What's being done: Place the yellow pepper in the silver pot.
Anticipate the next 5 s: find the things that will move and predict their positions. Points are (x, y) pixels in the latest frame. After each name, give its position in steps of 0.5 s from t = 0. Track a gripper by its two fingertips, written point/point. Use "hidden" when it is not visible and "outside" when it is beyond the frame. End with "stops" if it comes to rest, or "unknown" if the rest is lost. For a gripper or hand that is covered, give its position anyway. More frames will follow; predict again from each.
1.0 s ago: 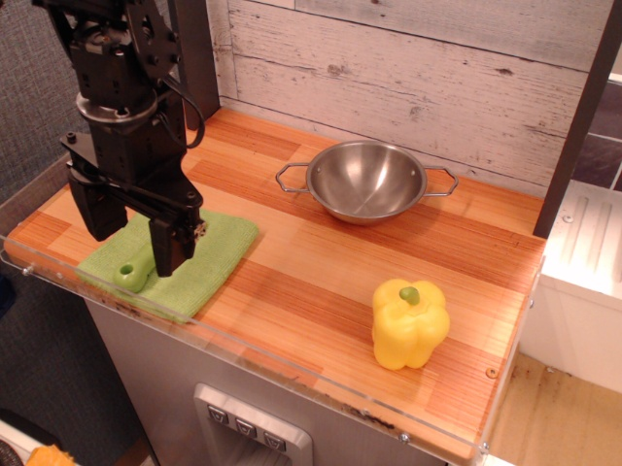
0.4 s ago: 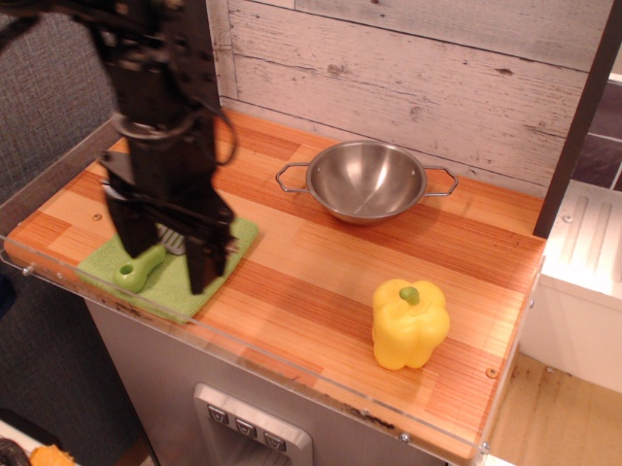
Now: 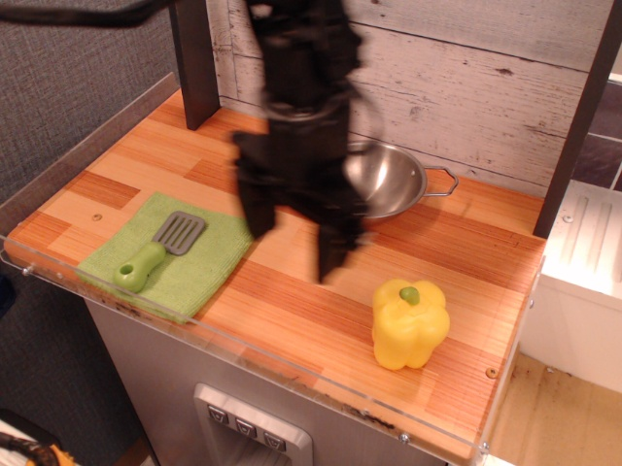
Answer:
yellow bell pepper: (409, 323) (409, 323) (409, 323) (401, 321) (394, 315) (379, 256) (366, 166) (366, 159) (367, 164) (367, 174) (365, 175)
black robot gripper: (258, 236)/(323, 282) (333, 251)/(400, 306) (370, 271)/(434, 332) (379, 285)/(415, 319) (379, 287)/(395, 300) (363, 226)/(378, 237) (349, 136)/(364, 144) (351, 131)/(367, 139) (354, 137)/(372, 145) (336, 130)/(390, 155) (253, 122)/(320, 155)

